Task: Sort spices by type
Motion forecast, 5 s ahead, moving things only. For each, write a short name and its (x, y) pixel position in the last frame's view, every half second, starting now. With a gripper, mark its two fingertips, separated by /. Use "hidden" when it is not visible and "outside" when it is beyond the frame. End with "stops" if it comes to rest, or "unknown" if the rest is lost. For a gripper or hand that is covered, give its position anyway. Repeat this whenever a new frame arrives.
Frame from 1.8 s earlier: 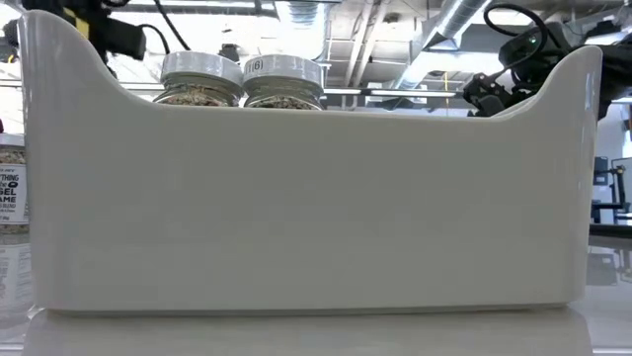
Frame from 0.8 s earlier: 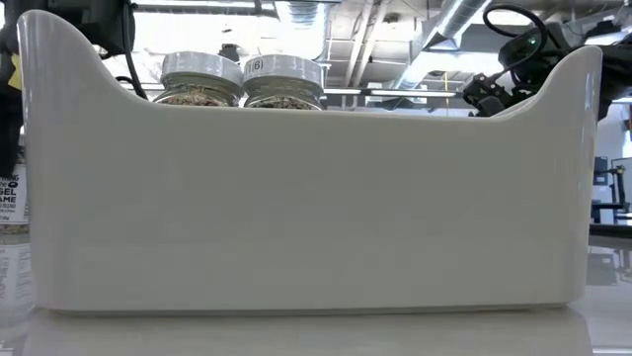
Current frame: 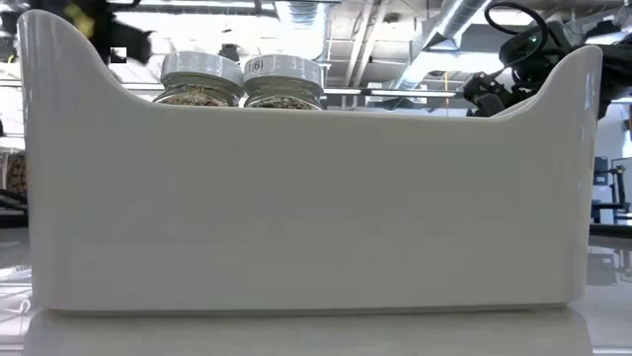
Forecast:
bagel seasoning jar with white lid: hidden (223, 30) (371, 20) (384, 53) (379, 111) (373, 152) stops
left gripper: (74, 107)/(99, 102) (230, 49)/(213, 38) (376, 0)/(316, 8) (389, 25)/(320, 40) (388, 87)/(328, 89) (390, 131)/(333, 122) (396, 130)/(329, 122) (403, 97)/(332, 102) (363, 73)/(328, 69) (291, 60)/(287, 52) (203, 73)/(213, 69)

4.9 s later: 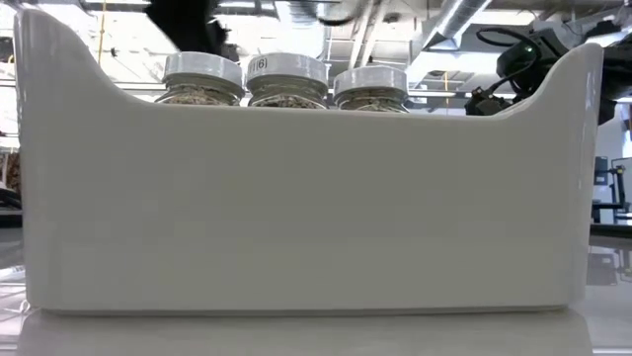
right gripper: (464, 170)/(489, 175) (435, 159)/(461, 164) (405, 148)/(434, 153) (330, 139)/(363, 143) (247, 139)/(287, 142) (248, 165)/(297, 165) (253, 173)/(299, 173) (257, 177)/(300, 177) (262, 182)/(301, 182) (268, 180)/(307, 180) (294, 169)/(333, 169)

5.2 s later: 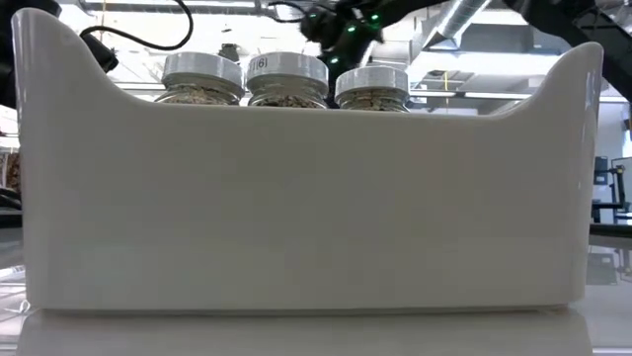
right gripper: (311, 160)/(351, 160) (311, 168)/(351, 168) (306, 186)/(346, 186) (303, 196)/(339, 196) (304, 176)/(339, 176) (349, 106)/(372, 100) (426, 102)/(447, 95) (506, 156)/(537, 154) (543, 196)/(578, 196) (541, 196)/(583, 196) (543, 178)/(585, 178)

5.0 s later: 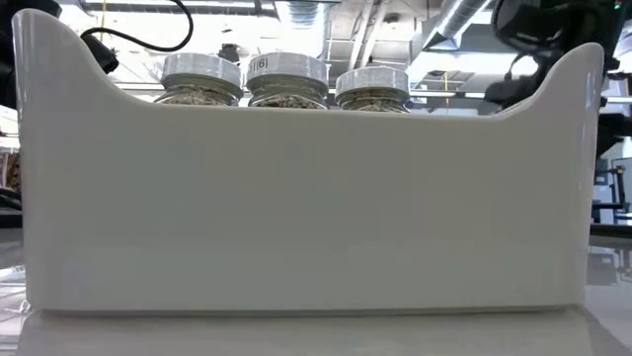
bagel seasoning jar with white lid: hidden hidden hidden hidden hidden hidden (516, 121) (459, 34) (376, 4) (373, 15) (392, 64)
right gripper: (543, 178)/(585, 178) (551, 147)/(593, 144) (544, 154)/(587, 154) (534, 166)/(577, 166) (522, 174)/(561, 174) (511, 181)/(546, 181) (503, 125)/(539, 120) (456, 22)/(496, 21) outside (411, 0)/(375, 0) (399, 55)/(371, 39)

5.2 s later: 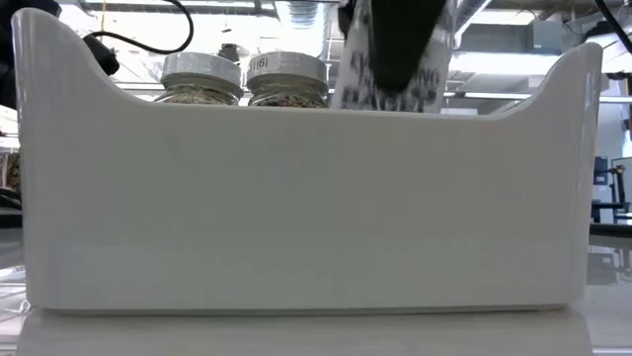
bagel seasoning jar with white lid: (391, 91) (401, 134) (390, 141) stops
right gripper: (391, 92)/(367, 64) (417, 133)/(365, 104) (438, 77)/(369, 57) (480, 60)/(424, 45) (526, 54)/(492, 41) (573, 48)/(560, 38) (622, 91)/(593, 72) outside outside (628, 119)/(604, 99) outside

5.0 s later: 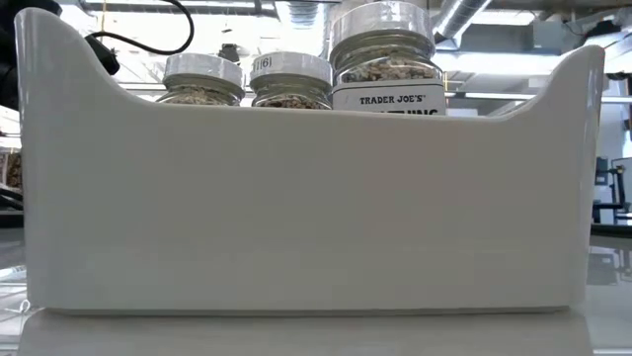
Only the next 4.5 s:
right gripper: outside outside outside outside outside outside outside (523, 81)/(513, 72) (497, 106)/(489, 99) (452, 118)/(441, 111)

